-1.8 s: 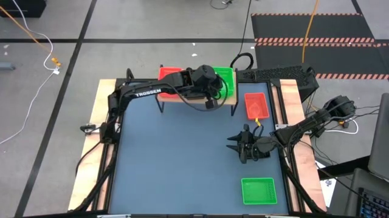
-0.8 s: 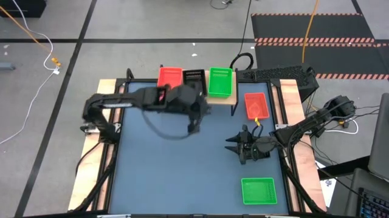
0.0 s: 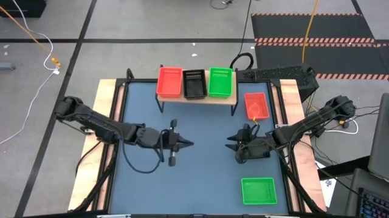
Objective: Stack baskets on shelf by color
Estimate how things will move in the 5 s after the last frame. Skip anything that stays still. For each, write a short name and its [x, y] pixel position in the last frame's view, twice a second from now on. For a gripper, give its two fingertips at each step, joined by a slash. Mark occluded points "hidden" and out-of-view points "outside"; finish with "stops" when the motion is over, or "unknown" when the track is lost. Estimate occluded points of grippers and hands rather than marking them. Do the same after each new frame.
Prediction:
robot's left gripper: [194, 144]/[194, 144] [185, 145]/[185, 146] [187, 151]/[187, 151] [199, 153]/[199, 155] [202, 149]/[202, 151] [206, 152]/[206, 154] [219, 156]/[219, 158] [225, 152]/[225, 160] [229, 149]/[229, 157] [233, 144]/[233, 152] [246, 147]/[245, 155]
robot's right gripper: [225, 144]/[227, 139] [238, 138]/[241, 134] [251, 134]/[254, 131] [247, 135]/[250, 132] [240, 138]/[242, 135] [239, 139]/[241, 135] [239, 141]/[241, 138] [239, 141]/[241, 138] [240, 141]/[241, 137] [242, 141]/[242, 137] [245, 140]/[246, 136]

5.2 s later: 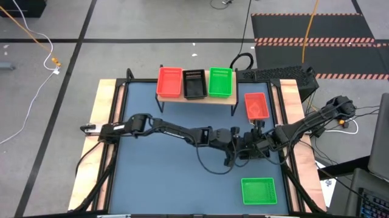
robot's left gripper: [248, 147]/[247, 155] [237, 149]/[232, 155] [236, 150]/[231, 155] [241, 146]/[237, 152] [246, 124]/[245, 132] [255, 114]/[256, 122] [253, 122]/[253, 130] [252, 128]/[253, 136] [246, 136]/[246, 144] [244, 141]/[245, 149] [243, 142]/[244, 151]
robot's right gripper: [245, 140]/[246, 136] [247, 139]/[247, 135] [249, 142]/[249, 138] [249, 142]/[249, 138] [257, 136]/[258, 132] [260, 129]/[262, 126] [259, 123]/[261, 120] [255, 129]/[257, 126] [256, 118]/[259, 115] [261, 105]/[265, 104] [260, 92]/[264, 92]

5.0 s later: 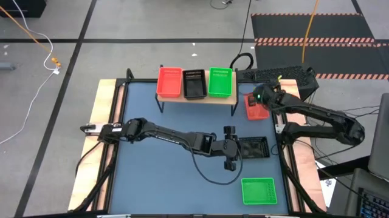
red plastic basket: [256, 106] [257, 106] [257, 105] [260, 99] [260, 93] [250, 103] [240, 134] [231, 159] [227, 164] stops
robot's left gripper: [243, 142]/[244, 151] [240, 147]/[239, 155] [237, 148]/[236, 157] [237, 148]/[236, 157] [235, 134]/[235, 141] [234, 134]/[234, 142] [220, 151]/[217, 158] [223, 162]/[218, 169] [220, 164]/[214, 170] [212, 166]/[212, 166] [215, 164]/[208, 167]
robot's right gripper: [260, 92]/[264, 92] [262, 95]/[265, 95] [261, 102]/[264, 101] [265, 94]/[265, 94] [266, 85]/[266, 85] [251, 90]/[251, 90] [231, 126]/[231, 126] [220, 151]/[220, 151] [216, 154]/[216, 154] [217, 157]/[217, 157] [217, 158]/[217, 158]

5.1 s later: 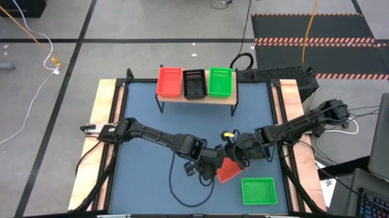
red plastic basket: [227, 167] [227, 166] [226, 165] [224, 164] [223, 163] [216, 153] [188, 114] [171, 78] stops
robot's left gripper: [215, 163]/[209, 166] [216, 162]/[212, 163] [213, 165]/[207, 168] [214, 163]/[206, 164] [214, 165]/[214, 165] [202, 160]/[202, 160] [177, 125]/[177, 125] [164, 90]/[164, 90] [165, 84]/[165, 85] [165, 88]/[165, 93] [165, 74]/[165, 79]
robot's right gripper: [218, 158]/[218, 158] [219, 158]/[219, 158] [217, 157]/[217, 157] [217, 157]/[217, 157] [217, 154]/[217, 154] [218, 139]/[219, 133] [228, 136]/[228, 130] [221, 143]/[222, 137] [223, 147]/[223, 141] stops

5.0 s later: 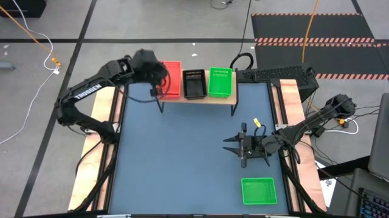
robot's left gripper: [165, 71]/[166, 77] [168, 60]/[168, 65] [167, 59]/[168, 63] [170, 61]/[171, 66] [185, 106]/[186, 111] [203, 148]/[202, 154] [225, 161]/[224, 167] [242, 162]/[241, 168] [243, 155]/[241, 160] [237, 163]/[236, 168] [236, 155]/[235, 160]
robot's right gripper: [223, 146]/[223, 141] [223, 146]/[223, 140] [223, 145]/[223, 139] [222, 142]/[223, 136] [224, 154]/[223, 148] [230, 157]/[228, 151] [227, 149]/[226, 143] [228, 141]/[228, 135] [232, 138]/[233, 132] [235, 130]/[236, 125] [235, 151]/[234, 146]

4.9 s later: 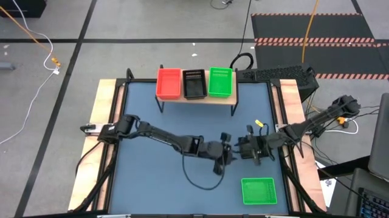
black plastic basket: [255, 147] [255, 147] [255, 147] [255, 147] [255, 147] [255, 147] [252, 142] [246, 139] [229, 124] [211, 105] [199, 86]
robot's left gripper: [238, 156]/[237, 161] [231, 151]/[230, 156] [232, 155]/[232, 160] [235, 146]/[235, 151] [244, 147]/[243, 152] [242, 152]/[239, 156] [242, 146]/[239, 149] [241, 154]/[240, 155] [226, 152]/[226, 153] [215, 123]/[215, 125] [207, 97]/[207, 98]
robot's right gripper: [236, 151]/[234, 145] [232, 164]/[230, 158] [246, 172]/[246, 167] [263, 164]/[264, 159] stops

